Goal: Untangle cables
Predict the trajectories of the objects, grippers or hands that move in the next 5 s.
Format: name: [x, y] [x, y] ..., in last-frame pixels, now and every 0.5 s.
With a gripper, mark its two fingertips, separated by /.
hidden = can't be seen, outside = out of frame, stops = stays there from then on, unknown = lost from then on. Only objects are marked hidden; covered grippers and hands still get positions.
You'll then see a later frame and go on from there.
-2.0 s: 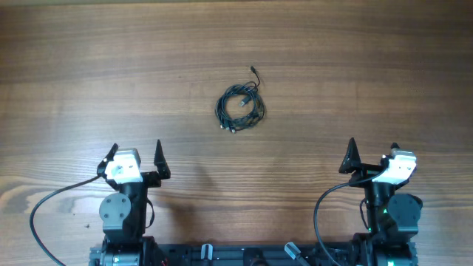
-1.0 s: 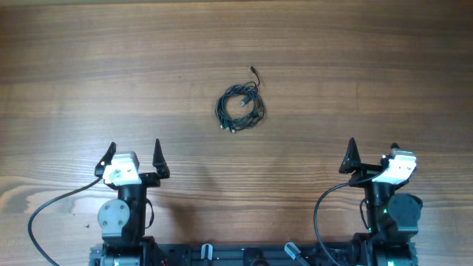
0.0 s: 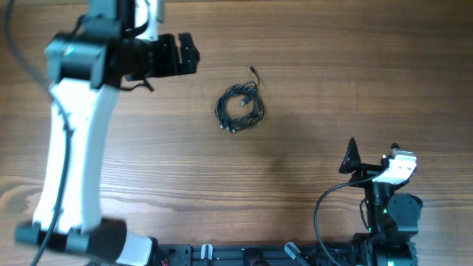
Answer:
robot's left gripper: [156, 62]/[197, 56] [173, 83]/[210, 79] [173, 81]/[210, 77] [175, 80]/[211, 75] [177, 76]/[213, 71] [171, 69]/[207, 65] [160, 71]/[197, 65] [161, 67]/[197, 62] [160, 69]/[197, 64] stops
robot's right gripper: [352, 139]/[392, 144] [352, 139]/[392, 144] [347, 118]/[377, 127] outside [299, 52]/[338, 50] [255, 101]/[286, 110] [244, 99]/[274, 109] [250, 89]/[279, 97] [246, 76]/[273, 87] [249, 71]/[255, 94] [251, 73]/[257, 87]

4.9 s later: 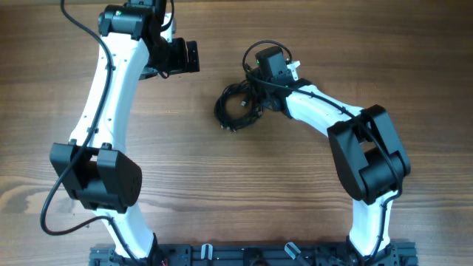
tangled black cable bundle: [239, 104] [238, 104] [236, 103] [240, 95] [260, 89] [280, 84] [285, 78] [255, 51] [236, 34] [237, 31] [235, 27]
robot's left gripper: [159, 72]/[196, 67] [159, 74]/[196, 69] [159, 74]/[196, 69] [159, 72]/[196, 67] [242, 72]/[257, 90] [248, 64]/[260, 87] [268, 59]/[278, 89] [220, 42]/[221, 42] [218, 34]/[219, 34] [222, 33]/[222, 33] [220, 26]/[220, 26]
robot's right gripper: [251, 74]/[257, 87] [245, 67]/[249, 79] [242, 78]/[243, 80] [248, 54]/[248, 55] [288, 50]/[288, 50] [289, 53]/[289, 53] [295, 51]/[296, 51] [324, 38]/[352, 50] [247, 48]/[265, 69] [240, 43]/[256, 64] [239, 40]/[256, 60]

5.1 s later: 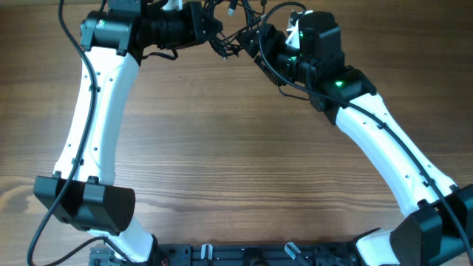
tangled black cable bundle: [235, 26] [235, 31] [264, 65] [252, 41] [249, 23] [266, 19] [287, 20] [290, 22] [291, 25] [299, 24] [296, 35]
robot's left gripper: [221, 27]/[221, 27] [230, 35]/[231, 35] [92, 48]/[113, 42] [189, 41]/[212, 23] [209, 32]/[219, 4] [229, 43]/[245, 22] [230, 53]/[251, 42] [235, 48]/[267, 43] [239, 44]/[263, 26] [236, 34]/[257, 45] [246, 10]/[275, 6]
robot's right gripper: [238, 38]/[255, 58] [241, 50]/[241, 50] [278, 64]/[278, 64] [271, 26]/[271, 26] [276, 2]/[276, 2] outside outside [308, 1]/[308, 2] [299, 6]/[299, 6] outside [305, 10]/[306, 10]

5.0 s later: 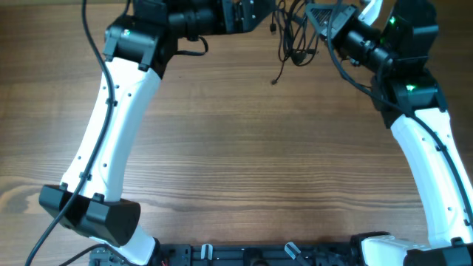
tangled black cable bundle: [296, 35] [290, 39] [285, 46] [236, 53] [357, 81] [278, 89] [256, 95] [234, 102] [229, 102] [249, 110] [261, 115]
robot's left gripper: [246, 10]/[275, 6] [231, 25]/[267, 19] [249, 37]/[249, 37] [69, 53]/[69, 53] outside [63, 53]/[65, 51] [97, 68]/[134, 48] [130, 74]/[170, 65] [128, 81]/[169, 71] [149, 67]/[184, 60] [205, 88]/[238, 82]
robot's right gripper: [305, 10]/[306, 10] [299, 13]/[299, 13] [294, 22]/[295, 22] [329, 34]/[329, 34] [455, 49]/[455, 50] [309, 47]/[321, 56] [236, 77]/[255, 82] [216, 64]/[234, 78] [219, 78]/[219, 78] [259, 42]/[259, 42] [276, 47]/[276, 47]

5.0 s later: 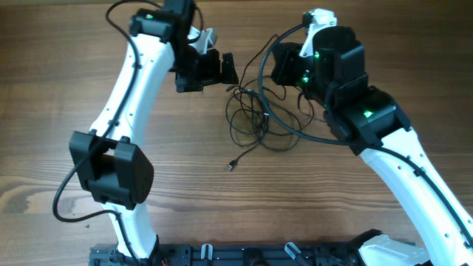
tangled black cable bundle: [261, 115] [279, 108] [281, 109] [283, 111] [281, 111] [226, 100] [207, 101] [195, 100] [205, 106] [173, 90] [203, 96]
robot's left gripper: [205, 88]/[238, 82] [251, 75]/[275, 90] [282, 77]/[288, 103] [284, 63]/[291, 93] [288, 56]/[288, 56] outside outside outside outside outside outside
robot's right gripper: [276, 47]/[276, 47] [298, 33]/[299, 33] [289, 41]/[289, 41] [315, 44]/[315, 44] [316, 52]/[316, 52] [292, 48]/[327, 56] [211, 82]/[228, 49] [198, 64]/[221, 32] [190, 58]/[215, 33] [172, 78]/[197, 46] [169, 55]/[172, 51]

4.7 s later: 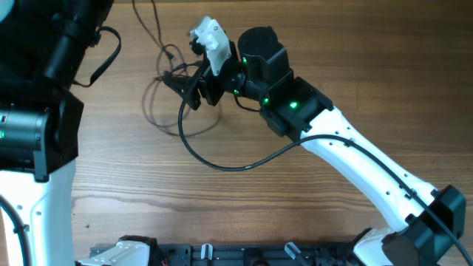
tangled black cable bundle: [174, 86] [218, 101] [263, 116] [268, 71] [291, 89] [272, 88] [272, 88] [285, 93] [285, 93] [279, 103] [278, 117]
robot's left gripper: outside outside [168, 37]/[203, 46] [183, 66]/[215, 50] [224, 73]/[255, 50] [198, 67]/[219, 44] [235, 84]/[258, 69] [249, 83]/[275, 65] [279, 92]/[279, 92] [233, 84]/[252, 90] [207, 52]/[236, 73]
robot's right gripper: [165, 80]/[191, 46] [176, 51]/[177, 50] [247, 5]/[247, 5] outside outside outside outside [279, 2]/[280, 1] [278, 3]/[279, 3] [263, 19]/[299, 2] [294, 2]/[341, 7]

